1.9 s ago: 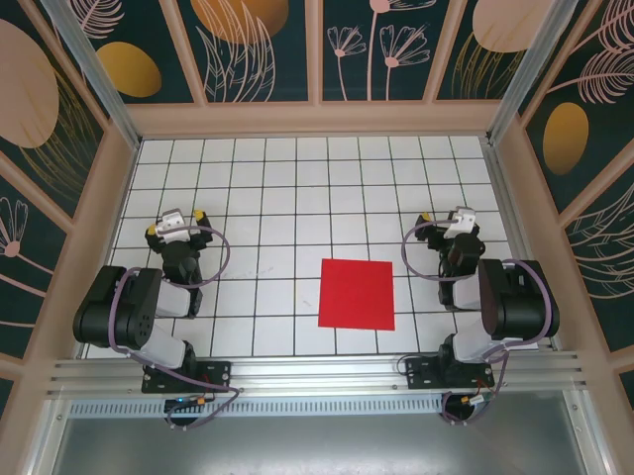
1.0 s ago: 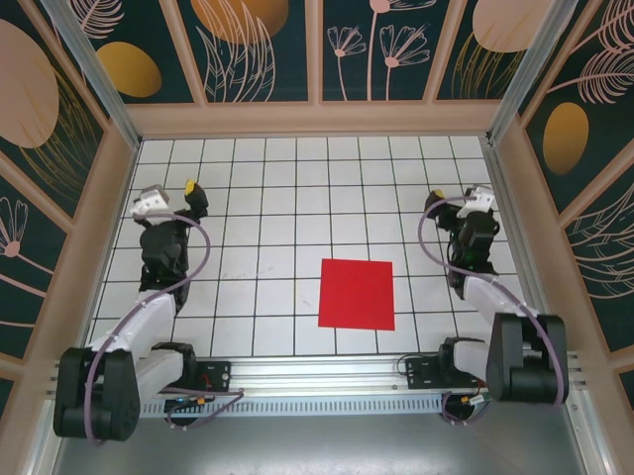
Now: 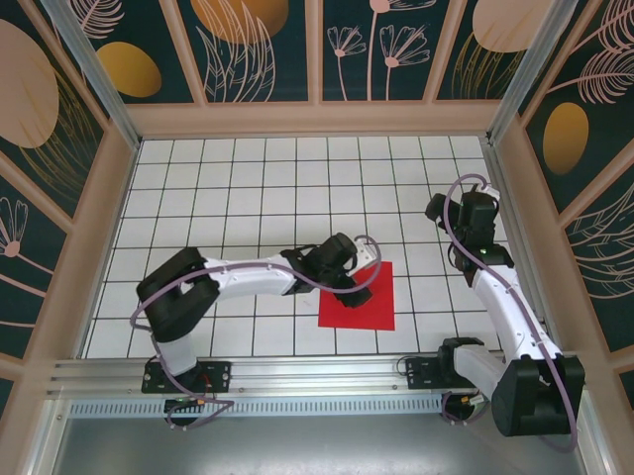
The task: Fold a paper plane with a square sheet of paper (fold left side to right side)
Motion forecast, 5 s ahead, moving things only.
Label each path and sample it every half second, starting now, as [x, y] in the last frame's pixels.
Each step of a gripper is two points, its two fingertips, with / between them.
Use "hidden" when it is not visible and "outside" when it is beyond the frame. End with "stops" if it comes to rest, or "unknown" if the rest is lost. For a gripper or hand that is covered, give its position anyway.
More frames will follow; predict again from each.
red paper sheet: [357, 294] [355, 290] [344, 277] [332, 262] [333, 260] [333, 257] [334, 255] [332, 254] [329, 253] [337, 233] [347, 209]
robot's left gripper: [346, 263]/[366, 291] [349, 269]/[366, 298] [335, 254]/[354, 280] [325, 235]/[342, 262] [330, 228]/[345, 255] [299, 224]/[328, 238] [292, 253]/[320, 253] [295, 256]/[320, 254] [295, 256]/[318, 254] [295, 255]/[318, 253] [274, 224]/[299, 220]
robot's right gripper: [440, 201]/[472, 219] [441, 203]/[473, 221] [440, 203]/[473, 221] [435, 204]/[467, 220] [414, 212]/[444, 226] [370, 238]/[395, 245] [345, 245]/[372, 249] [342, 248]/[369, 250] [334, 251]/[361, 253] [335, 254]/[352, 256] [341, 248]/[348, 251]

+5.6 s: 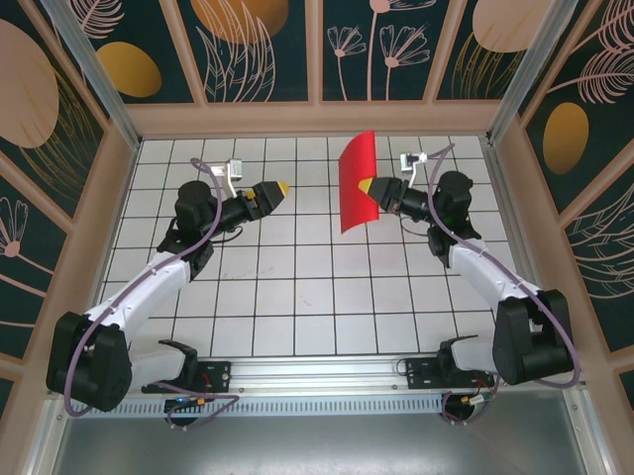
red paper sheet: [358, 182] [339, 145] [316, 142] [331, 163] [327, 231] [326, 231] [325, 231] [327, 230] [330, 229] stops
robot's left gripper: [271, 193]/[286, 187] [295, 160]/[297, 162] [302, 160]/[301, 161] [309, 185]/[309, 185] [307, 233]/[307, 232] [303, 232]/[304, 232] [304, 233]/[304, 233] [304, 229]/[314, 225] [309, 224]/[323, 217] [318, 228]/[331, 222] [321, 229]/[333, 223]
robot's right gripper: [360, 184]/[362, 186] [343, 144]/[342, 144] [339, 147]/[339, 148] [370, 156]/[387, 161] [388, 181]/[414, 191] [347, 218]/[361, 225] [336, 231]/[349, 237] stops

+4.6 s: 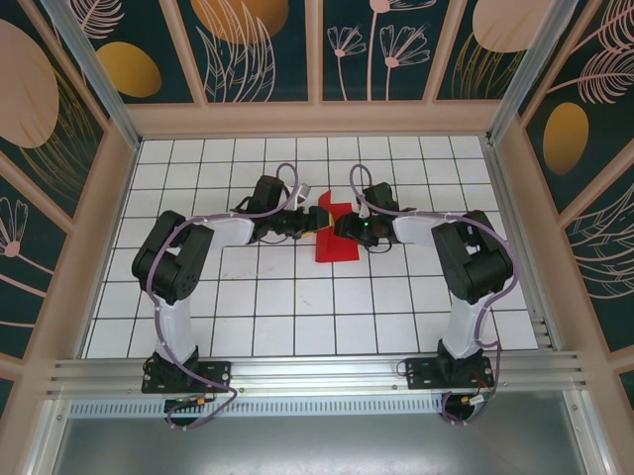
robot's right gripper: [336, 232]/[349, 237] [340, 233]/[352, 238] [338, 225]/[347, 233] [333, 227]/[339, 232] [339, 229]/[340, 229] [347, 228]/[348, 228] [349, 229]/[350, 230] [351, 232]/[351, 232] [351, 234]/[353, 235] [349, 232]/[354, 235] [363, 220]/[371, 225]

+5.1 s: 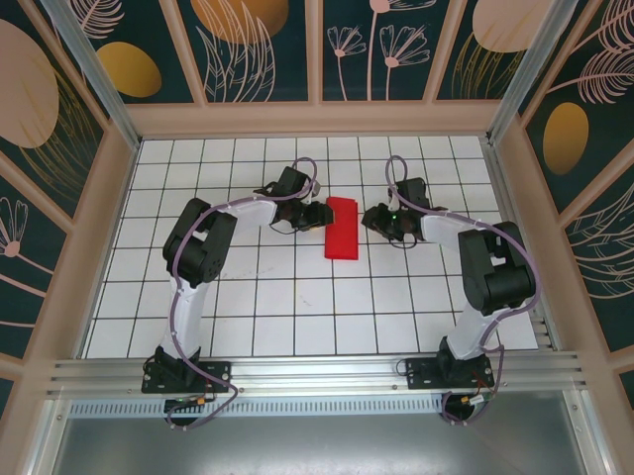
robot's right gripper: [364, 221]/[373, 226] [366, 224]/[375, 229] [366, 225]/[375, 230] [363, 226]/[372, 231] [359, 226]/[367, 231] [357, 226]/[365, 230] [352, 230]/[355, 232] stops

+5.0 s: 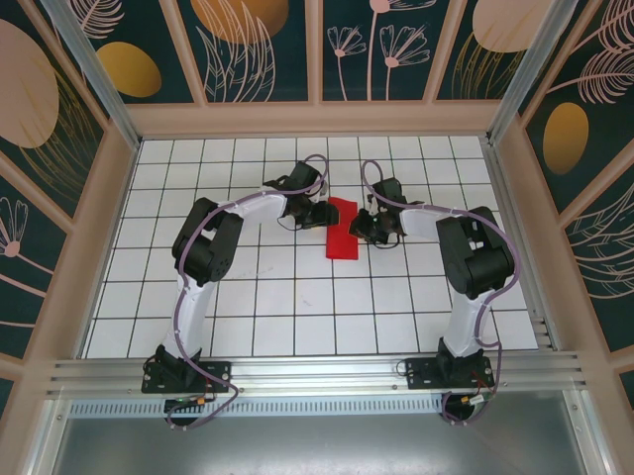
robot's left gripper: [322, 225]/[335, 223] [322, 225]/[335, 223] [322, 225]/[335, 223] [322, 225]/[335, 223] [322, 225]/[335, 223] [322, 225]/[335, 223] [312, 222]/[328, 220] [339, 222]/[350, 220] [334, 228]/[345, 226] [324, 229]/[334, 227] [322, 215]/[331, 212]
robot's right gripper: [351, 232]/[355, 234] [351, 232]/[356, 234] [363, 219]/[370, 223] [365, 221]/[372, 225] [350, 228]/[356, 231] [351, 232]/[356, 234] stops

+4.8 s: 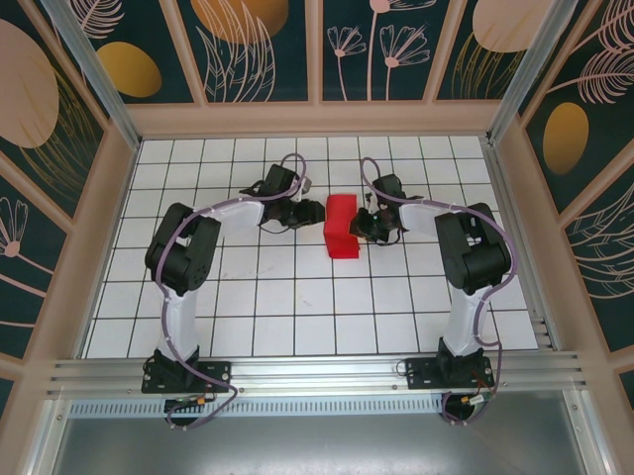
robot's left gripper: [314, 221]/[324, 218] [336, 219]/[345, 217] [328, 219]/[339, 216] [328, 209]/[340, 205] [328, 199]/[340, 195] [309, 180]/[323, 175] [332, 205]/[345, 202] [329, 215]/[342, 211] stops
robot's right gripper: [352, 233]/[356, 235] [352, 233]/[356, 235] [352, 233]/[356, 235] [352, 233]/[356, 235] [352, 233]/[356, 235] [352, 233]/[356, 235] [351, 233]/[356, 235] [351, 233]/[355, 235] [358, 215]/[362, 217] [345, 200]/[347, 201] [345, 208]/[347, 209]

